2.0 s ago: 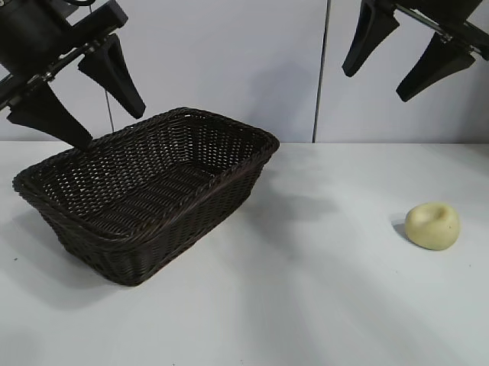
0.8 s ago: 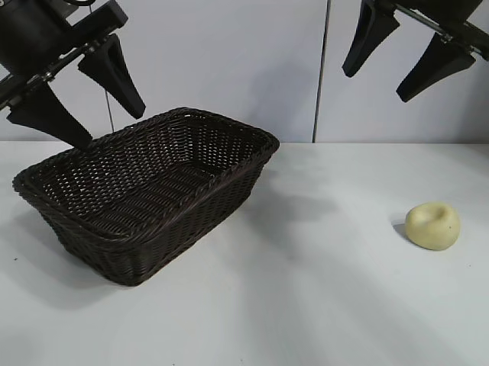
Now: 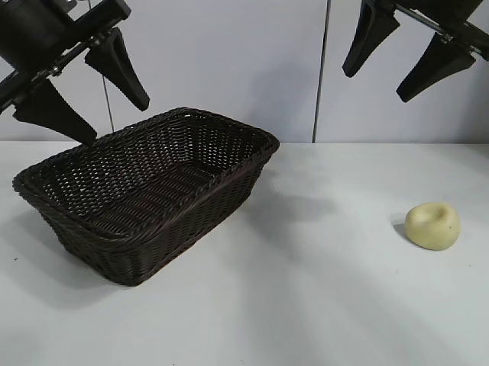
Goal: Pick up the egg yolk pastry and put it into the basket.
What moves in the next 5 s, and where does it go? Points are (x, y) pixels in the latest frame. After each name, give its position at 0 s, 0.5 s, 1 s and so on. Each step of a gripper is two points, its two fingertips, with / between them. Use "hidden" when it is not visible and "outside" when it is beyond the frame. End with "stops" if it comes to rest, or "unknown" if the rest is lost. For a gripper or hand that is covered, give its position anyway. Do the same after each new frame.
dark brown wicker basket: (147, 194) (147, 194) (147, 194) (147, 194) (147, 194) (147, 193) (148, 193) (150, 192) (160, 191) (160, 193) (179, 184)
left gripper: (92, 143)/(145, 108) (63, 166)/(126, 129) (35, 188)/(108, 150) (22, 199)/(96, 160) (21, 204)/(89, 161) (33, 214)/(89, 174) (55, 229)/(94, 195) (76, 243)/(98, 215) (82, 241)/(91, 219) (69, 232)/(77, 213) (52, 191)/(70, 189)

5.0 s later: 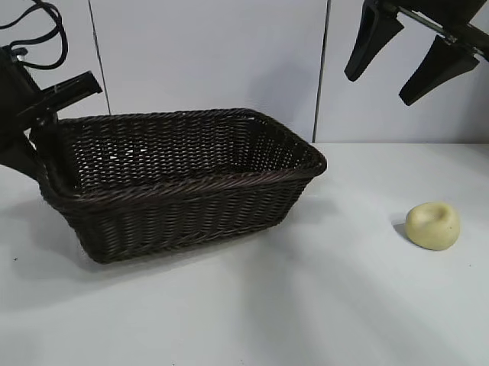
dark brown wicker basket: (179, 184) (193, 190) (203, 200) (211, 210) stops
left gripper: (52, 191)/(70, 189) (65, 183)/(83, 184) (80, 188)/(98, 191) (95, 196)/(113, 199) (76, 179)/(116, 170) (71, 162)/(122, 142) (84, 145)/(135, 115) (97, 132)/(148, 95) (110, 137)/(160, 102) (111, 145)/(161, 112) (112, 146)/(161, 114)
right gripper: (350, 79)/(405, 104) (351, 80)/(406, 104) (351, 80)/(406, 104) (351, 80)/(406, 104) (351, 80)/(406, 104) (351, 80)/(406, 104) (351, 80)/(406, 104) (351, 79)/(406, 104) (351, 79)/(406, 104) (358, 84)/(414, 107) (436, 106)/(487, 118)

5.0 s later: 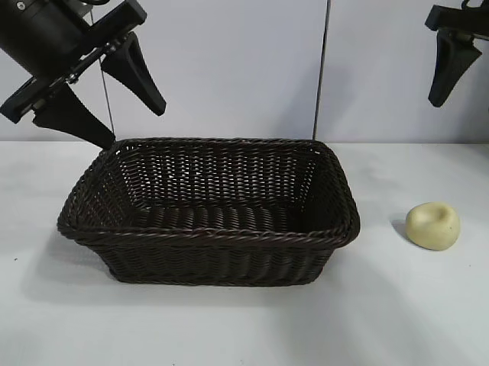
pale yellow egg yolk pastry: (432, 226) (432, 226) (432, 226) (433, 224) (436, 179) (424, 109) (339, 98) (295, 147) (262, 204) (249, 227) (249, 227)
right gripper: (436, 106)/(487, 118) (419, 170)/(479, 181) (407, 205)/(463, 217) (421, 219)/(453, 213) (429, 178)/(457, 168) (415, 109)/(446, 97) (330, 99)/(362, 86) (283, 132)/(322, 126) (246, 171)/(293, 173) (251, 171)/(300, 179) (284, 144)/(331, 157)

